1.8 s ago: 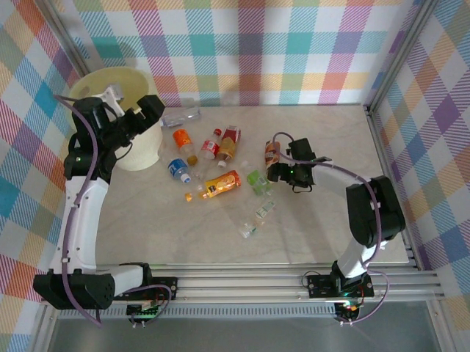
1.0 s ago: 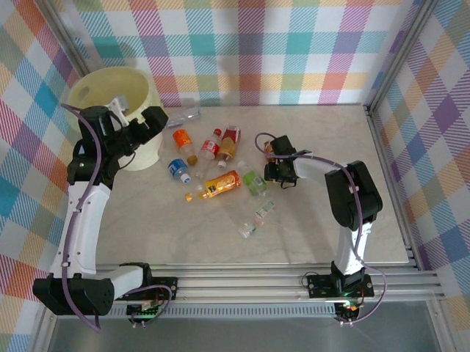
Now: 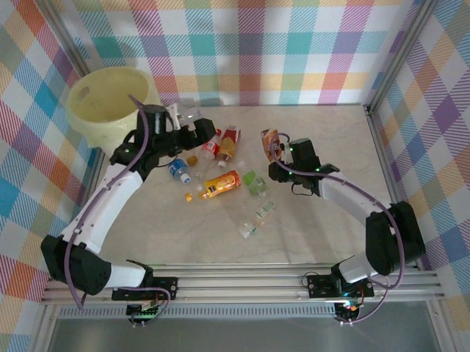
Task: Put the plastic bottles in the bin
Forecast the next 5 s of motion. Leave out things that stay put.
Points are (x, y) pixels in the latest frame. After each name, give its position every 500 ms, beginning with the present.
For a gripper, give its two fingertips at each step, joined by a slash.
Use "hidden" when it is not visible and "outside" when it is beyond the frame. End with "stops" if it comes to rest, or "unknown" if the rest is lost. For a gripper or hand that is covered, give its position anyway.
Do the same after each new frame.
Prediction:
brown label bottle: (273, 152) (262, 147) (249, 146) (245, 145) (245, 145) (230, 146) (197, 132) (153, 104) (128, 90) (115, 90) (108, 96)
robot's left gripper: (194, 138)/(214, 128) (231, 145)/(251, 140) (241, 139)/(259, 135) (248, 137)/(257, 135) (246, 137)/(255, 135) (227, 136)/(239, 134) (190, 116)/(205, 117) (142, 83)/(160, 86) (117, 55)/(134, 61) (99, 64)/(114, 72) (100, 79)/(114, 86)
robot's right gripper: (271, 170)/(279, 170) (261, 169)/(267, 168) (249, 170)/(252, 170) (246, 170)/(249, 169) (244, 173)/(253, 171) (251, 166)/(269, 162) (255, 163)/(275, 160) (255, 163)/(275, 160) (253, 162)/(273, 159) (250, 161)/(270, 159) (248, 161)/(268, 159)

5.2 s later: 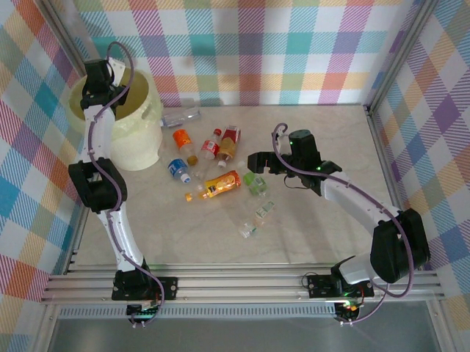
clear bottle with white-green label: (257, 219) (257, 219) (257, 219) (257, 219) (257, 219) (257, 219) (260, 205) (264, 188) (268, 172) (263, 158) (258, 157)
robot's left gripper: (96, 81)/(117, 89) (96, 76)/(125, 85) (94, 74)/(127, 77) (109, 84)/(140, 77) (126, 92)/(152, 81) (137, 100)/(163, 91) (146, 101)/(171, 95) (178, 111)/(202, 110) (220, 143)/(241, 149) (247, 158)/(264, 168) (260, 156)/(273, 164)
robot's right gripper: (248, 161)/(268, 160) (250, 159)/(270, 158) (263, 165)/(286, 168) (265, 192)/(289, 197) (260, 198)/(282, 210) (257, 206)/(277, 216) (263, 206)/(276, 213) (267, 190)/(279, 197) (269, 154)/(279, 160) (265, 144)/(273, 150) (260, 143)/(268, 149)

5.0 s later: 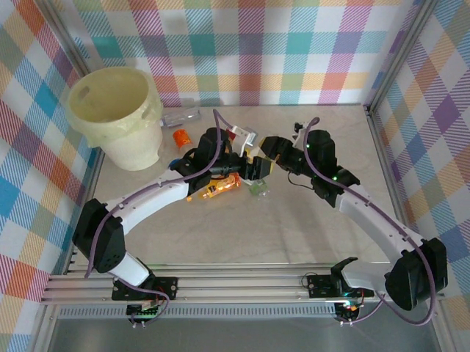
clear bottle with white-green label: (258, 157) (256, 155) (241, 152) (204, 140) (149, 110) (121, 86) (108, 82) hidden hidden hidden hidden
robot's left gripper: (260, 157)/(273, 165) (262, 154)/(272, 160) (240, 149)/(254, 155) (200, 140)/(215, 146) (136, 101)/(154, 106) (109, 86)/(126, 90) (110, 88)/(125, 91) (117, 90)/(136, 94) (127, 95)/(152, 97) (141, 101)/(173, 98) (166, 158)/(193, 150)
robot's right gripper: (260, 143)/(268, 149) (260, 141)/(271, 150) (269, 136)/(289, 146) (271, 139)/(293, 147) (268, 140)/(290, 149) (267, 140)/(290, 149) (266, 140)/(289, 149) (265, 141)/(288, 151) (266, 142)/(289, 151) (268, 148)/(291, 155) (268, 151)/(291, 156)

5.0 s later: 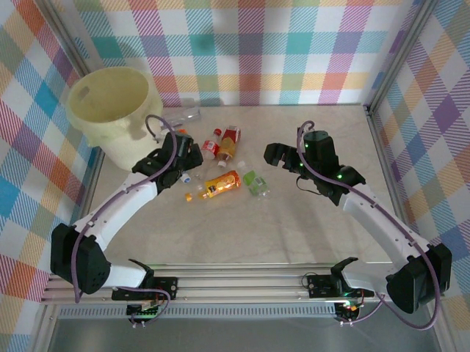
blue label bottle: (175, 164) (175, 164) (175, 164) (175, 164) (182, 161) (200, 145) (200, 112) (166, 86) (119, 76) (91, 78) hidden
robot's left gripper: (165, 160)/(192, 152) (160, 173)/(182, 159) (163, 174)/(182, 163) (170, 174)/(182, 166) (178, 167)/(192, 162) (194, 154)/(210, 151) (202, 118)/(218, 119) (152, 85)/(171, 83) (107, 87)/(126, 84) (82, 91)/(101, 89) (74, 93)/(103, 88)
robot's right gripper: (268, 151)/(291, 157) (267, 151)/(290, 157) (268, 152)/(291, 158) (267, 153)/(290, 158) (266, 153)/(289, 158) (261, 151)/(282, 153) (255, 154)/(274, 153) (251, 155)/(269, 154) (251, 155)/(269, 154) (252, 155)/(270, 153) (256, 153)/(276, 151)

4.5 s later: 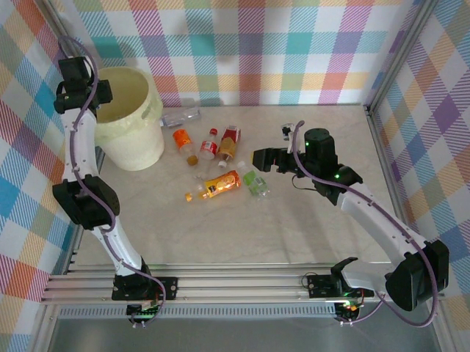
short orange label bottle with gold cap: (185, 146) (185, 146) (185, 146) (185, 146) (185, 146) (185, 146) (185, 146) (185, 146) (187, 145) (192, 139) (203, 127)
robot's left gripper: (82, 91)/(101, 89) (74, 93)/(103, 88) (83, 93)/(113, 82) (143, 102)/(173, 93) (187, 126)/(216, 120) (197, 140)/(222, 134) (179, 139)/(200, 130) (173, 142)/(188, 133) (178, 148)/(190, 141) (183, 146)/(194, 141) (197, 128)/(210, 126)
robot's right gripper: (252, 155)/(270, 153) (256, 153)/(276, 151) (264, 152)/(286, 153) (265, 155)/(287, 157) (266, 157)/(288, 158) (268, 157)/(291, 159) (269, 158)/(291, 159) stops

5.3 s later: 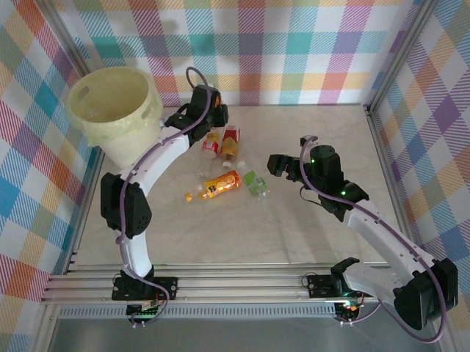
short orange label bottle with gold cap: (214, 117) (203, 83) (171, 84) (138, 86) (117, 98) (125, 115) hidden hidden hidden (126, 117) (126, 117)
robot's left gripper: (205, 112)/(220, 111) (193, 78)/(210, 77) (129, 64)/(146, 60) (97, 74)/(113, 67) (98, 89)/(116, 80) (99, 92)/(124, 79) (127, 78)/(154, 68) (192, 78)/(222, 77) (215, 100)/(241, 99) (198, 102)/(221, 97) (183, 105)/(203, 99)
robot's right gripper: (271, 158)/(294, 161) (270, 159)/(293, 162) (268, 160)/(291, 163) (267, 160)/(289, 163) (267, 160)/(289, 164) (269, 159)/(291, 164) (269, 159)/(291, 165) (269, 161)/(292, 166) (270, 162)/(293, 167) (268, 164)/(291, 169) (264, 163)/(287, 168)

